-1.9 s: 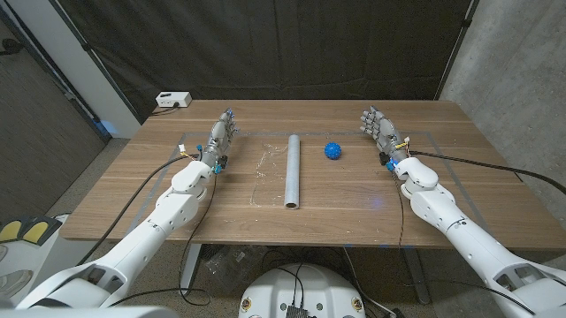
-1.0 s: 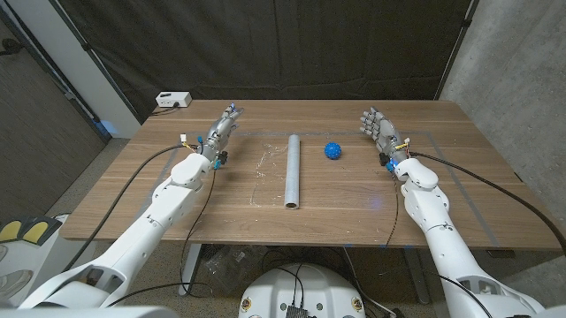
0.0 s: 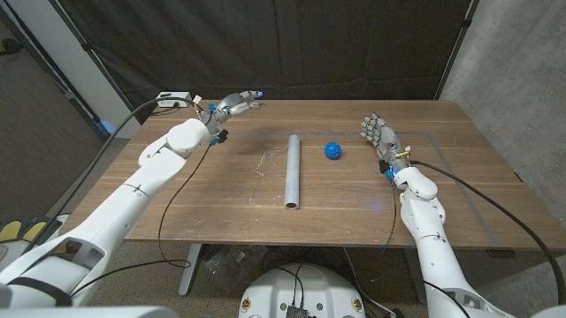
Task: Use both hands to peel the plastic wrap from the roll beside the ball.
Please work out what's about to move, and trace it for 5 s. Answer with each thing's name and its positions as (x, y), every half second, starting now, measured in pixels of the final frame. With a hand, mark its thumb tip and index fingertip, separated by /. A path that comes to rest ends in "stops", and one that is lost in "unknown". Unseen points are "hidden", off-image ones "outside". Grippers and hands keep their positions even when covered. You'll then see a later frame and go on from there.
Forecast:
left robot hand: (264, 105)/(261, 93) (270, 106)/(269, 92) (275, 110)/(278, 94) (279, 118)/(287, 97) (281, 127)/(294, 106) (282, 135)/(300, 118) (283, 142)/(305, 129) (284, 152)/(307, 141) (285, 162)/(309, 154) (285, 168)/(307, 159) (285, 175)/(306, 165)
right robot hand: (374, 122)/(373, 114) (373, 124)/(372, 115) (372, 126)/(371, 117) (370, 128)/(370, 119) (368, 129)/(368, 120) (367, 130)/(367, 120) stops

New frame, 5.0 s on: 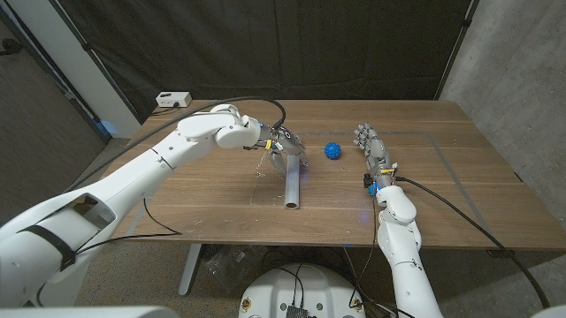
roll of plastic wrap: (293, 170) (294, 170) (295, 170) (296, 170) (295, 170) (294, 171) (294, 164) (295, 157) (296, 147) (296, 126) (293, 113)
left robot hand: (285, 175)/(306, 165) (285, 176)/(306, 168) (286, 178)/(306, 170) (287, 179)/(306, 172) (287, 178)/(308, 174) (290, 180)/(307, 172) (292, 173)/(306, 161) (293, 166)/(304, 150) (295, 155)/(302, 137) (299, 133)/(297, 115) (297, 117)/(291, 100)

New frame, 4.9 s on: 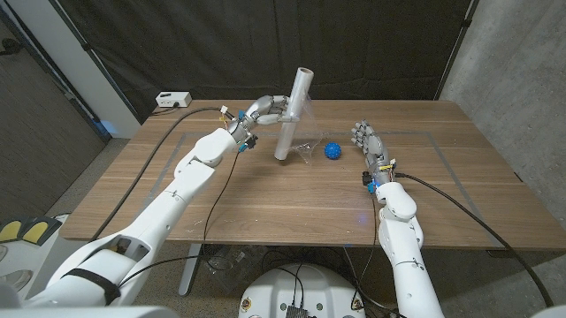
roll of plastic wrap: (294, 115) (289, 108) (288, 107) (288, 107) (287, 107) (291, 110) (296, 112) (304, 112) (306, 113) stops
left robot hand: (298, 119)/(293, 102) (293, 109)/(286, 95) (293, 106)/(283, 97) (293, 103)/(280, 98) (293, 102)/(278, 100) (296, 102)/(282, 102) (300, 105)/(287, 104) (307, 105)/(294, 105) (308, 103)/(299, 105) (309, 101)/(304, 104) (308, 97)/(307, 103)
right robot hand: (363, 132)/(362, 121) (351, 127)/(352, 116) (338, 120)/(342, 111) (325, 113)/(333, 106) (317, 114)/(328, 104) (312, 117)/(326, 102) (309, 113)/(322, 100) (307, 111)/(317, 102) (309, 110)/(317, 102) stops

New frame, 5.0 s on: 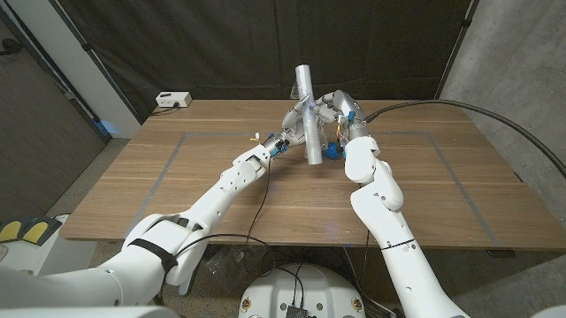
left robot hand: (308, 97)/(307, 103) (302, 96)/(310, 100) (305, 99)/(312, 104) (305, 101)/(314, 108) (302, 103)/(314, 110) (301, 105)/(317, 111) (301, 107)/(319, 113) (300, 107)/(320, 114) stops
right robot hand: (313, 109)/(317, 102) (312, 106)/(317, 100) (313, 102)/(317, 97) (315, 99)/(317, 94) (316, 94)/(319, 89) (319, 87)/(322, 83) (324, 79)/(327, 77) (327, 74)/(330, 72) (329, 70)/(332, 68) (331, 66)/(333, 64) (332, 63)/(334, 62)

